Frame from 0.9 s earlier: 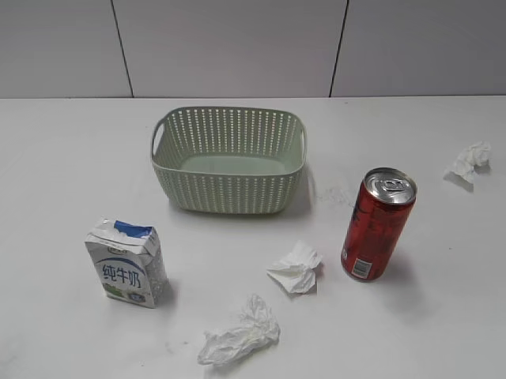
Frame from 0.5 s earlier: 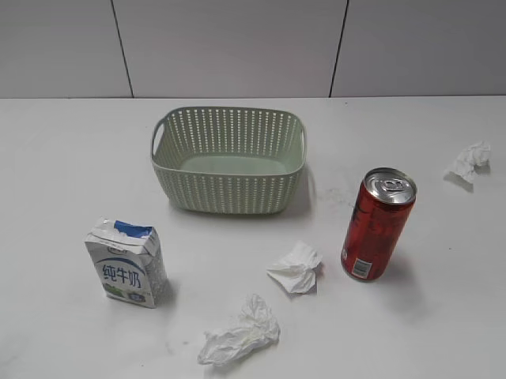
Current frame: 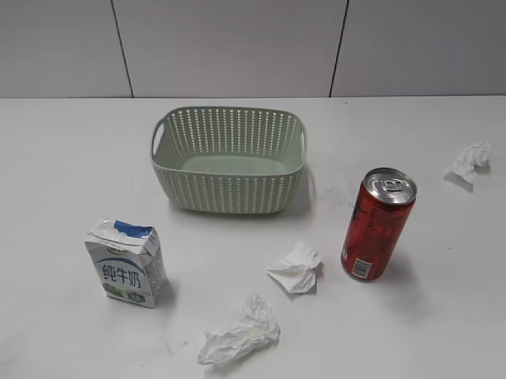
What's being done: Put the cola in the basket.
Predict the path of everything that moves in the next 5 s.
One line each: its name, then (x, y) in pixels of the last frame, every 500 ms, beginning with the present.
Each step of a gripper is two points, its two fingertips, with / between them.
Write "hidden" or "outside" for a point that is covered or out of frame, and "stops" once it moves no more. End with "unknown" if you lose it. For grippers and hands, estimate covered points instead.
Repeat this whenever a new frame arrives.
red cola can: (379, 224) (379, 224) (379, 224) (379, 224) (379, 224) (379, 224) (388, 218) (371, 108) (294, 113) (252, 129) (248, 150)
robot's right gripper: outside outside outside (439, 158)/(487, 156) (366, 175)/(413, 167) (355, 215)/(400, 207) (360, 219)/(400, 211) (350, 57)/(389, 46) (260, 41)/(294, 27) (234, 137)/(259, 116) (233, 147)/(258, 126)

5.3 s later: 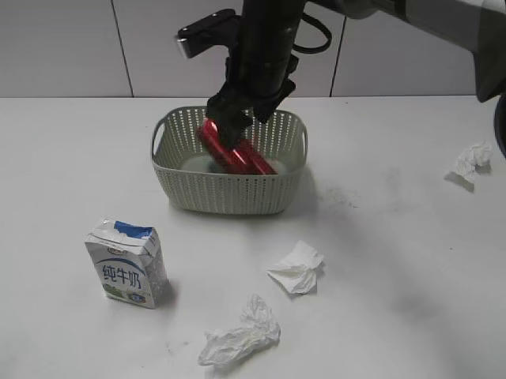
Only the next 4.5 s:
red cola can: (240, 156) (233, 159) (226, 163) (219, 167) stops
robot's right gripper: (223, 148)/(252, 126) (207, 81)/(241, 60) outside outside outside outside outside outside outside outside

